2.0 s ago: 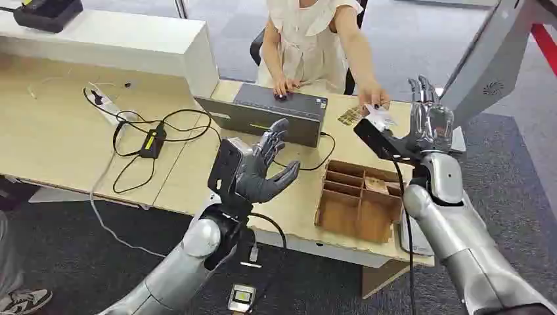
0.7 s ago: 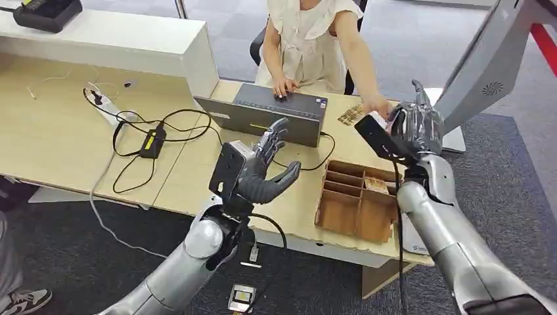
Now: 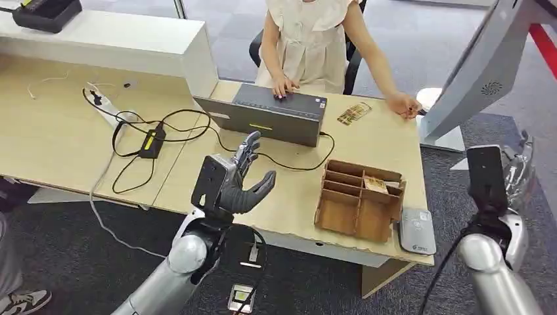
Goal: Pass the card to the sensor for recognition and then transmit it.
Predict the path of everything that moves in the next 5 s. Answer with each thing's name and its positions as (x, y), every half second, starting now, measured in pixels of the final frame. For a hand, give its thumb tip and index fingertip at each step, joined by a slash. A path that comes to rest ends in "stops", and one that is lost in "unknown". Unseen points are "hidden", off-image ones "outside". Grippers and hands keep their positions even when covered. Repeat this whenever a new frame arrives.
left robot hand: (273, 173)/(259, 133) (275, 174)/(261, 133) (277, 172)/(264, 131) (275, 175)/(263, 132) (272, 178)/(260, 137) (270, 177)/(258, 136) (270, 177)/(258, 136) (272, 177)/(260, 136) (275, 180)/(263, 137) (275, 180)/(264, 137) (283, 181)/(274, 137)
right robot hand: (494, 158)/(500, 150) (478, 190)/(481, 182) (421, 200)/(427, 192) (406, 207)/(411, 201) (418, 200)/(424, 194) (429, 206)/(435, 199) (414, 217)/(419, 211) (401, 217)/(406, 211) (400, 215)/(405, 209) (441, 182)/(446, 176) (460, 146)/(465, 138)
human hand on the left: (298, 85)/(291, 91) (299, 85)/(291, 92) (300, 85)/(292, 92) (300, 84)/(292, 91) (300, 84)/(292, 92) (301, 85)/(292, 91) (301, 85)/(292, 91) (301, 85)/(292, 91) (300, 85)/(292, 91) (292, 68)/(284, 76) (278, 24)/(265, 20)

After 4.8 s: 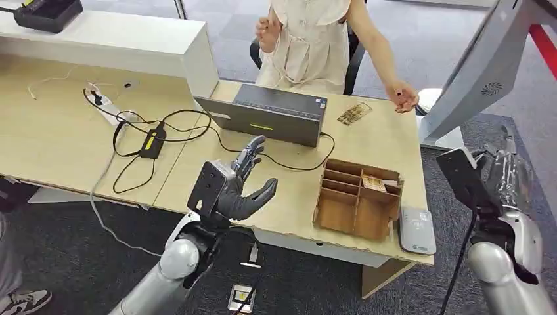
left robot hand: (275, 180)/(265, 137) (295, 183)/(288, 137) (305, 183)/(299, 137) (311, 182)/(306, 137) (309, 182)/(303, 137) (304, 181)/(297, 137) (294, 180)/(285, 137) (284, 178)/(273, 135) stops
right robot hand: (466, 162)/(473, 155) (449, 122)/(454, 113) (432, 100)/(437, 92) (418, 92)/(423, 85) (409, 99)/(414, 93) (399, 93)/(419, 76) (390, 99)/(437, 61) (388, 158)/(423, 125) (378, 186)/(407, 143) (368, 210)/(391, 160) (362, 219)/(382, 171)
human hand on the right: (417, 97)/(412, 108) (431, 104)/(421, 117) (423, 110)/(418, 127) (414, 111)/(413, 129) (406, 106)/(404, 119) (390, 103)/(392, 114) (369, 105)/(378, 111) (364, 107)/(376, 116) (354, 104)/(370, 118) (347, 102)/(365, 119) (349, 106)/(364, 119)

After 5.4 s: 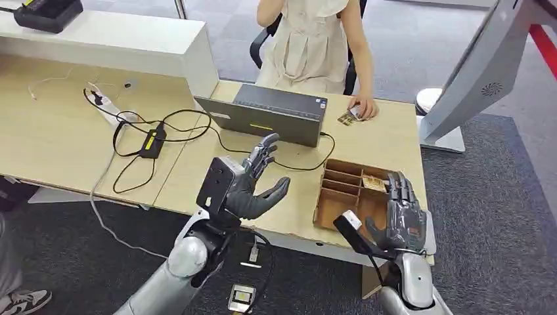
yellow-brown card: (374, 184) (374, 184) (374, 184) (374, 184) (374, 184) (374, 184) (374, 184) (375, 183) hidden hidden (389, 82)
left robot hand: (288, 179)/(278, 136) (291, 181)/(282, 136) (294, 183)/(287, 137) (296, 184)/(288, 138) (297, 184)/(289, 138) (297, 184)/(288, 137) (296, 184)/(287, 137) (298, 183)/(289, 137) (305, 185)/(299, 138) (313, 187)/(308, 140) (321, 189)/(317, 142)
right robot hand: (368, 220)/(390, 175) (368, 222)/(390, 178) (367, 216)/(388, 172) (363, 206)/(385, 161) (358, 201)/(379, 159) (358, 198)/(376, 163) (366, 188)/(368, 179) (366, 186)/(369, 178) (379, 149)/(378, 143) (393, 112)/(387, 108) (399, 80)/(390, 78)
human hand on the left: outside outside (292, 69)/(289, 78) (310, 49)/(309, 59) (323, 10)/(324, 21) (325, 11)/(326, 22) (326, 12)/(326, 23) (320, 37)/(320, 44) (307, 55)/(304, 61) (294, 73)/(288, 79) (287, 84)/(279, 89)
human hand on the right: (350, 106)/(362, 117) (350, 107)/(360, 115) (349, 107)/(359, 115) (349, 107)/(359, 114) (349, 107)/(359, 114) (349, 107)/(359, 114) (349, 107)/(359, 114) (349, 107)/(359, 114) (365, 99)/(372, 109) (381, 91)/(384, 105) (393, 82)/(392, 95)

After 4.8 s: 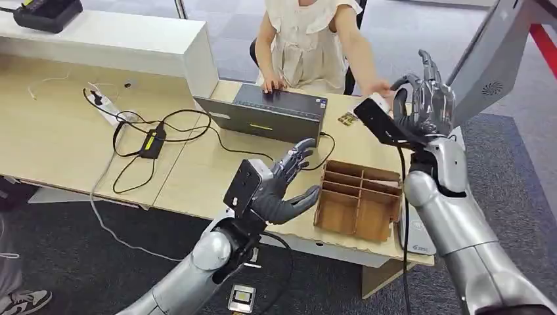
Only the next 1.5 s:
right robot hand: (400, 90)/(393, 87) (394, 83)/(386, 81) (385, 93)/(391, 79) (381, 94)/(405, 60)

